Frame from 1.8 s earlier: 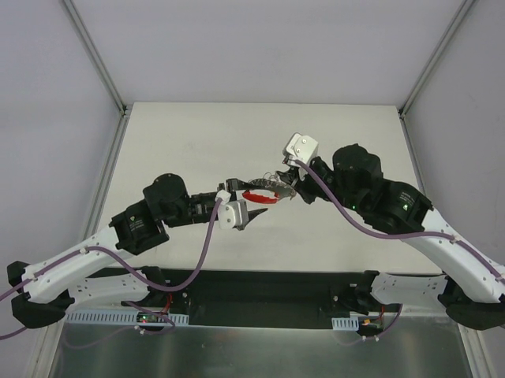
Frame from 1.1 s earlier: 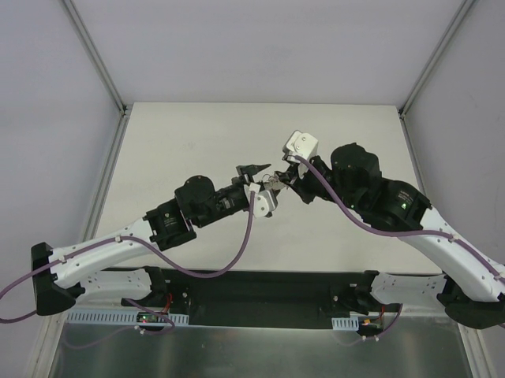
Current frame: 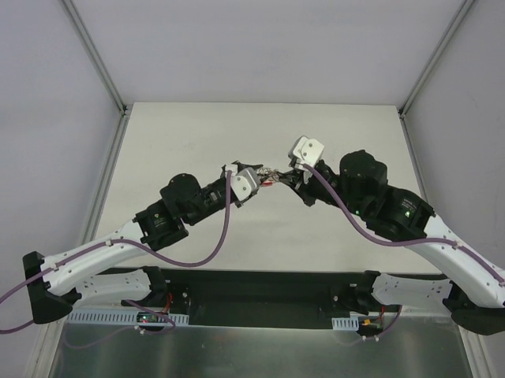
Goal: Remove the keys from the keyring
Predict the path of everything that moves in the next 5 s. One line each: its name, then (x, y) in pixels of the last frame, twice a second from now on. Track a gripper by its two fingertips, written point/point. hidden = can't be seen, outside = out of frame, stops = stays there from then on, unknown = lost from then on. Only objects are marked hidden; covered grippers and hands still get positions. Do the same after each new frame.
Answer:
metal keyring holder with red handle: (266, 178) (275, 191) (275, 207) (280, 209) (276, 202) (282, 199) (279, 206) (277, 211) (281, 211) (286, 210) (288, 208)
robot's left gripper: (263, 164)/(268, 173) (258, 172)/(267, 194) (248, 154)/(256, 171) (271, 169)/(274, 180) (275, 181)/(278, 189) (285, 204)/(285, 215) (262, 188)/(265, 202) (265, 177)/(270, 188) (256, 167)/(262, 177) (270, 183)/(273, 192) (272, 189)/(274, 197)
robot's right gripper: (281, 176)/(281, 176) (284, 180)/(284, 180) (289, 189)/(289, 188) (290, 189)/(290, 189) (289, 186)/(289, 185) (288, 185)/(288, 185) (290, 186)/(290, 185) (288, 189)/(288, 189) (287, 192)/(288, 191) (285, 190)/(285, 190) (285, 188)/(285, 188)

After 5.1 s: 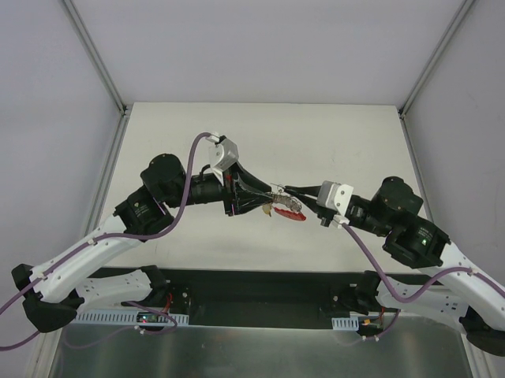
metal keyring holder with red handle: (288, 207) (286, 209) (283, 209) (287, 211) (290, 211) (289, 210) (284, 205) (277, 196) stops
robot's left gripper: (273, 189)/(275, 198) (277, 187)/(280, 196) (278, 187)/(280, 191) (281, 191)/(283, 201) (282, 193)/(283, 199) (282, 198)/(283, 199) (275, 195)/(275, 196) (275, 193)/(276, 194) (275, 190)/(275, 191) (274, 199)/(274, 200) (273, 200)/(273, 202)

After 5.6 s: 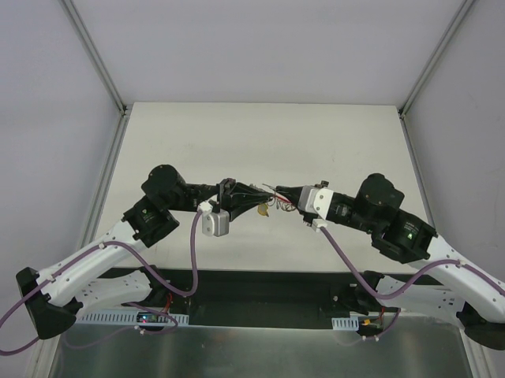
metal keyring holder with red handle: (274, 196) (271, 195) (269, 195) (268, 195) (267, 195) (266, 196) (265, 197) (267, 182) (263, 179) (260, 172) (259, 168)
key with yellow tag: (263, 209) (261, 209) (259, 209) (257, 211) (256, 211) (255, 211) (254, 211) (259, 193) (257, 194) (254, 188) (252, 182)
robot's left gripper: (273, 200)/(273, 201) (269, 198)/(269, 199) (269, 199)/(269, 201) (266, 202)/(266, 203) (266, 202)/(266, 203) (266, 201)/(266, 202) (266, 200)/(265, 201) (270, 182)/(270, 183) (267, 182)/(267, 184) (269, 166)/(269, 167) (265, 168)/(265, 169)
robot's right gripper: (277, 187)/(277, 186) (280, 185)/(280, 185) (277, 185)/(278, 185) (276, 187)/(276, 187) (273, 187)/(274, 186) (273, 188)/(273, 188) (275, 191)/(275, 190) (275, 172)/(275, 171) (273, 173)/(273, 172) (270, 158)/(270, 158) (270, 156)/(270, 156)

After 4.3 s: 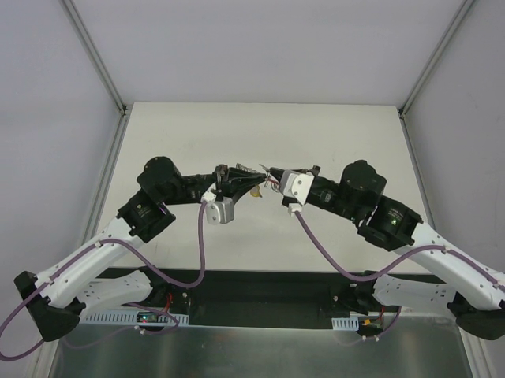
metal keyring holder with red handle: (261, 176) (257, 165) (262, 175) (264, 179) (267, 187) (267, 183) (270, 188) (274, 188) (279, 193) stops
key with yellow tag: (256, 191) (252, 181) (253, 185) (254, 182) (254, 183) (256, 182) (257, 180) (261, 181) (266, 187) (270, 189) (272, 189)
robot's left gripper: (267, 177)/(267, 178) (266, 164)/(266, 166) (266, 169)/(266, 170) (264, 167)/(264, 168) (261, 168)/(261, 170) (265, 171)/(265, 172) (267, 162)/(267, 163) (272, 166)/(272, 166) (274, 173)/(274, 173) (277, 171)/(277, 172) (281, 169)/(280, 169)
robot's right gripper: (271, 169)/(271, 168) (271, 153)/(271, 153) (272, 161)/(273, 160) (271, 160)/(271, 160) (265, 170)/(265, 169) (270, 167)/(270, 167) (275, 165)/(275, 165) (278, 165)/(278, 165) (279, 170)/(279, 170) (284, 168)/(284, 168) (285, 170)/(285, 169)

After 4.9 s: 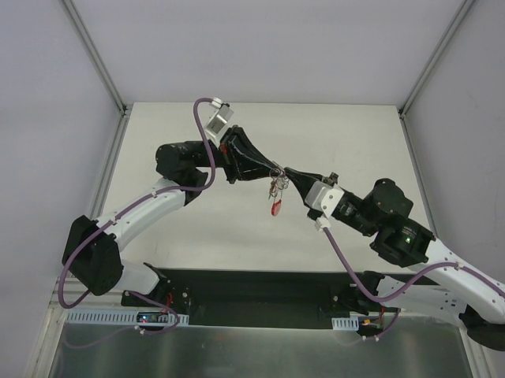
metal keyring holder with red handle: (278, 195) (276, 191) (284, 189) (286, 187) (287, 184) (285, 179) (275, 176) (269, 185) (265, 184) (260, 180) (257, 181)
key with yellow tag: (272, 189) hidden (274, 180) (274, 179) (273, 178) (270, 175) (267, 172) hidden hidden hidden hidden
robot's left gripper: (280, 170)/(280, 170) (282, 164)/(281, 165) (282, 161)/(282, 161) (282, 158)/(282, 159) (282, 155)/(282, 156) (281, 154)/(281, 155) (271, 154)/(271, 154) (270, 166)/(269, 166) (270, 163)/(269, 163) (270, 160)/(270, 160) (265, 158)/(265, 159)
robot's right gripper: (284, 170)/(284, 169) (287, 168)/(287, 168) (288, 165)/(288, 164) (285, 162)/(286, 162) (284, 159)/(284, 159) (281, 157)/(281, 157) (288, 154)/(289, 154) (286, 163)/(286, 162) (282, 169)/(282, 169) (283, 174)/(283, 174) (278, 177)/(278, 176)

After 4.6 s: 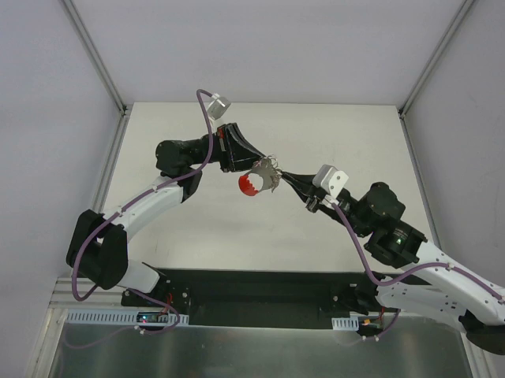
metal keyring holder with red handle: (259, 179) (256, 181) (254, 184) (252, 186) (255, 189) (261, 194) (266, 199) (266, 197) (265, 191) (264, 188) (269, 199)
robot's left gripper: (270, 159)/(270, 159) (265, 158)/(265, 158) (262, 161)/(262, 161) (261, 162)/(261, 163) (257, 170)/(257, 171) (255, 170)/(253, 182) (252, 152)/(253, 161) (259, 168)/(260, 187) (253, 170)/(261, 201) (254, 164)/(267, 192) (268, 188)/(268, 190)
robot's right gripper: (282, 174)/(283, 174) (275, 178)/(276, 177) (272, 180)/(272, 179) (273, 178)/(273, 178) (277, 172)/(277, 172) (278, 174)/(279, 173) (277, 179)/(277, 179) (275, 176)/(275, 176) (275, 167)/(276, 167) (275, 174)/(275, 174) (278, 182)/(278, 182)

